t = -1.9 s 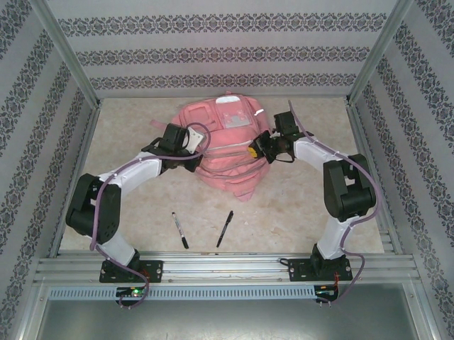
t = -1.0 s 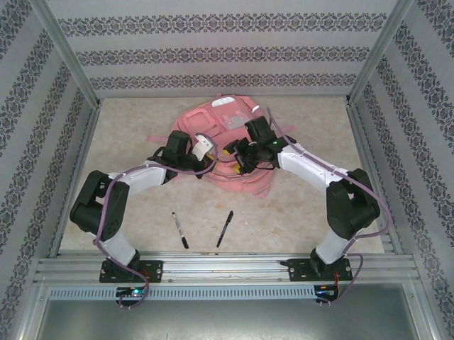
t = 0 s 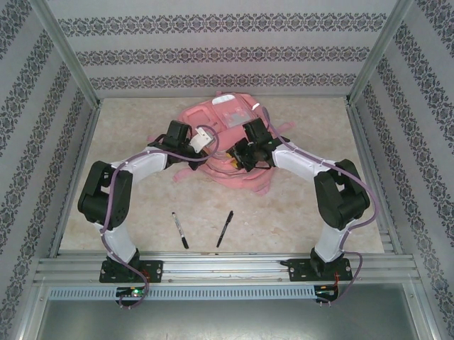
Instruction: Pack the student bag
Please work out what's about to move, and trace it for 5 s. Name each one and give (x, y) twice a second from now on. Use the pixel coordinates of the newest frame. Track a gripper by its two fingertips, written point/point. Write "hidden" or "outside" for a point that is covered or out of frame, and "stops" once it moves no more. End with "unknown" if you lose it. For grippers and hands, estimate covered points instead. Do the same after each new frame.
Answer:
white marker with black cap: (180, 230) (180, 230) (180, 230) (180, 230) (188, 221) (216, 186) (224, 186) (235, 183) (284, 161) (297, 162) (289, 166)
robot's left gripper: (207, 155)/(207, 156) (174, 140)/(194, 148) (163, 209)/(182, 204) (172, 229)/(182, 225) (184, 217)/(185, 216) (215, 178)/(216, 178) (221, 180)/(222, 180) (223, 181)/(223, 181) (226, 129)/(237, 133) (224, 148)/(236, 160) (230, 153)/(230, 153)
robot's right gripper: (229, 156)/(232, 161) (232, 154)/(254, 164) (268, 149)/(295, 146) (254, 151)/(275, 147) (238, 162)/(255, 159) (216, 194)/(225, 190) (222, 187)/(230, 186) (222, 191)/(222, 191) (278, 158)/(278, 158) (294, 165)/(294, 165) (289, 167)/(289, 167)

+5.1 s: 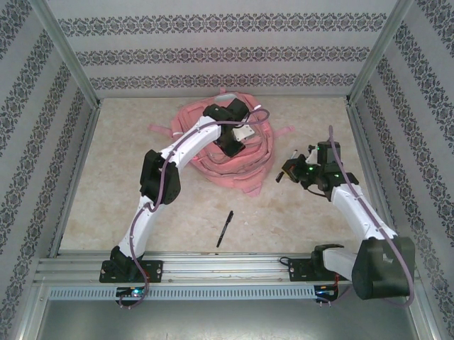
pink backpack: (224, 140) (234, 150) (234, 148) (234, 145) (230, 143) stops
white marker with black cap: (287, 166) (255, 157) hidden hidden hidden hidden hidden hidden hidden hidden hidden
black pen: (225, 229) (225, 229) (225, 229) (225, 229) (225, 229) (225, 229) (224, 229) (233, 195) (243, 194) (271, 188) (296, 185)
robot's left gripper: (232, 154)/(232, 154) (244, 146)/(244, 146) (243, 142)/(244, 143) (237, 142)/(238, 143) (218, 164)/(231, 167) (218, 223)/(234, 227) (225, 223)/(226, 224) (233, 186)/(234, 186) (243, 183)/(244, 183) (230, 170)/(242, 169) (227, 156)/(240, 166)
robot's right gripper: (282, 168)/(282, 168) (250, 158)/(250, 158) (251, 148)/(254, 160) (269, 172)/(279, 183) (276, 177)/(299, 182) (285, 173)/(303, 184) (293, 172)/(308, 183) (252, 191)/(268, 196) (234, 198)/(237, 199) (257, 186)/(258, 187) (288, 188)/(289, 188)

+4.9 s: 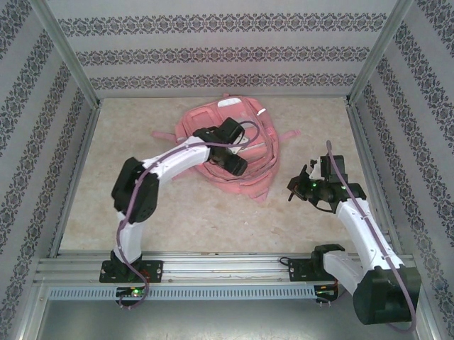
pink backpack: (228, 142) (226, 138) (238, 147) (238, 147) (237, 147) (236, 147) (236, 146) (224, 150) (208, 172) stops
black pen: (297, 183) (290, 192) (260, 165) (253, 152) hidden hidden hidden hidden hidden hidden hidden
robot's left gripper: (226, 160)/(240, 169) (235, 150)/(235, 150) (249, 139)/(249, 139) (248, 138)/(249, 138) (247, 138)/(248, 138) (241, 138)/(249, 138) (228, 140)/(238, 144) (216, 159)/(226, 163) (202, 177)/(213, 181) (209, 181)/(213, 193) (217, 190)/(217, 192)
robot's right gripper: (288, 187)/(289, 187) (281, 195)/(281, 196) (253, 167)/(254, 168) (248, 154)/(249, 158) (250, 141)/(253, 147) (265, 142)/(269, 150) (279, 174)/(285, 178) (270, 175)/(273, 177) (262, 159)/(266, 161) (254, 175)/(262, 176) (244, 195)/(252, 194)

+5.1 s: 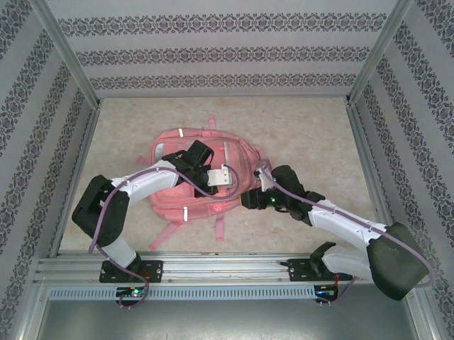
pink backpack: (206, 174) (210, 174) (211, 175) (211, 175) (211, 176) (212, 172) (216, 168) (235, 163) (238, 162) stops
robot's left gripper: (218, 190)/(218, 190) (222, 191)/(222, 191) (221, 191)/(221, 192) (222, 188)/(222, 188) (222, 187)/(222, 187) (222, 186)/(222, 186) (215, 178)/(215, 179) (209, 162)/(210, 180) (225, 177)/(222, 191) (226, 183)/(226, 183) (228, 177)/(228, 178)
robot's right gripper: (240, 198)/(247, 195) (228, 202)/(236, 194) (229, 198)/(236, 192) (229, 190)/(237, 186) (236, 189)/(237, 189) (247, 186)/(247, 185) (241, 192)/(242, 192) (229, 194)/(229, 194) (229, 196)/(229, 196) (244, 190)/(244, 190) (244, 199)/(249, 196)

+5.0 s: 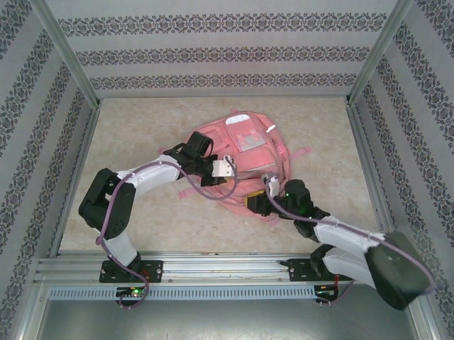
pink backpack: (240, 162) (238, 162) (237, 165) (236, 167) (236, 168) (235, 169) (235, 169) (233, 169) (230, 169) (220, 168) (212, 169)
robot's left gripper: (228, 177)/(228, 178) (231, 176)/(231, 177) (233, 177)/(233, 178) (235, 179)/(235, 180) (236, 179)/(236, 180) (234, 182)/(234, 182) (232, 184)/(232, 185) (227, 186)/(227, 187) (221, 188)/(221, 189) (223, 173)/(219, 197) (217, 180)/(219, 192)
robot's right gripper: (245, 198)/(249, 196) (248, 189)/(256, 188) (244, 183)/(255, 183) (243, 181)/(254, 180) (248, 183)/(254, 182) (245, 184)/(249, 183) (247, 187)/(247, 187) (256, 188)/(257, 188) (262, 190)/(262, 190) (234, 191)/(234, 191) (229, 195)/(229, 195)

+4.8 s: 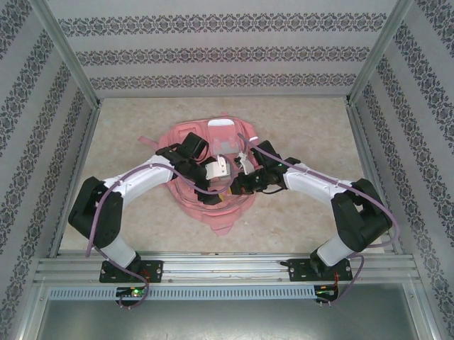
robot's left gripper: (220, 176)/(222, 199) (217, 187)/(217, 188) (212, 189)/(212, 190) (207, 181)/(202, 191) (223, 178)/(218, 202) (222, 186)/(221, 197) (218, 194)/(217, 197) (218, 193)/(218, 194) (215, 196)/(215, 196) (210, 201)/(210, 201) (215, 179)/(214, 187)
robot's right gripper: (229, 192)/(229, 192) (237, 196)/(237, 196) (255, 183)/(255, 183) (245, 181)/(252, 178) (238, 190)/(243, 185) (236, 194)/(240, 191) (236, 200)/(236, 200) (241, 188)/(241, 188) (244, 181)/(244, 181) (245, 163)/(245, 163) (267, 141)/(275, 137)

